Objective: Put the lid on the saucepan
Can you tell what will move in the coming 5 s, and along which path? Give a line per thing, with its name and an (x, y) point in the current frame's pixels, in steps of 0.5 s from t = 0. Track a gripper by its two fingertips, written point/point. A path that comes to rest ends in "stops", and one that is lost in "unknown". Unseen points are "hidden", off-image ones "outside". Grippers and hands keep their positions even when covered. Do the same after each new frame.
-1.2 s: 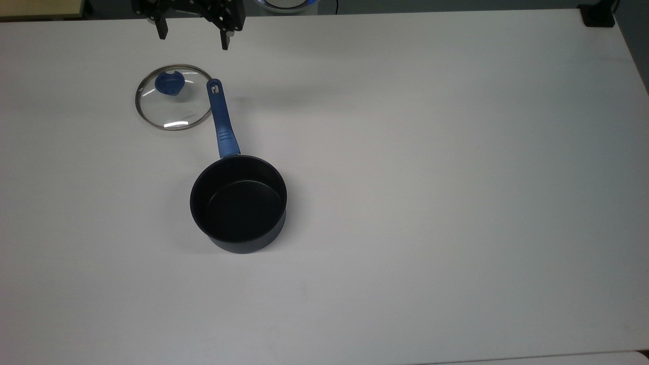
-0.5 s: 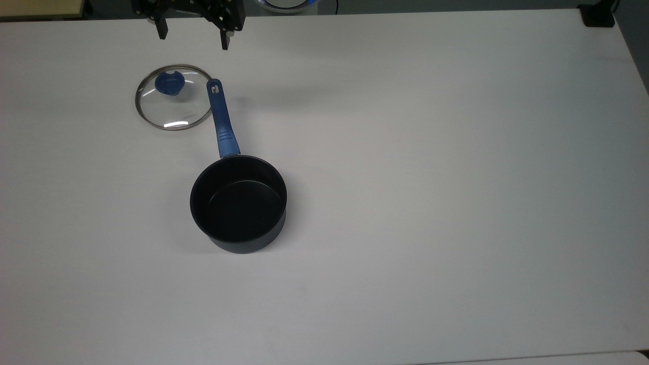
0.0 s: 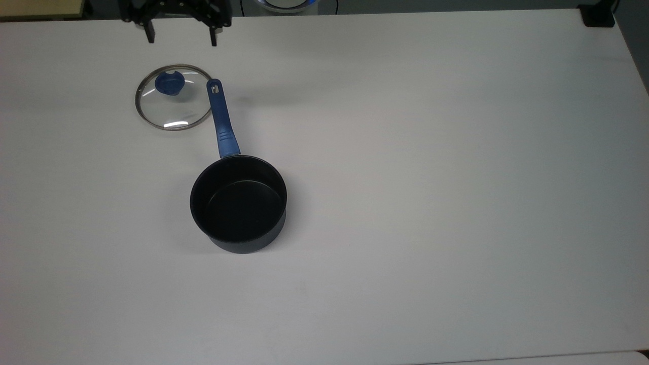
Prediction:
glass lid with blue knob: (175, 96) (175, 96) (175, 96) (175, 96) (177, 96) (177, 96) (158, 87) (134, 85) (173, 135) (206, 171) (231, 197)
gripper: (155, 40)/(212, 43) (104, 38)/(154, 32) (115, 68)/(158, 64) (139, 78)/(178, 77) (155, 88)/(192, 86) (160, 89)/(187, 87) (149, 81)/(177, 80) (104, 66)/(136, 70) (151, 118)/(181, 129) (213, 157)/(239, 174) (214, 178)/(236, 197)

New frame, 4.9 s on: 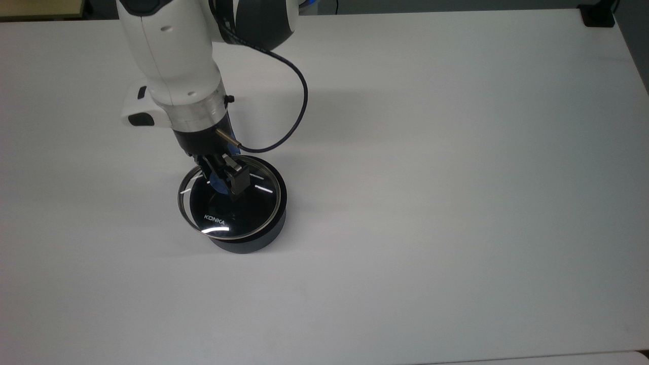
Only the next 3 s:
glass lid with blue knob: (229, 197) (239, 199) stops
gripper: (213, 175)/(236, 194) (223, 181)/(246, 199) (221, 179)/(247, 200) (206, 168)/(241, 196) (173, 47)/(210, 77) (187, 13)/(231, 39) (169, 17)/(226, 26)

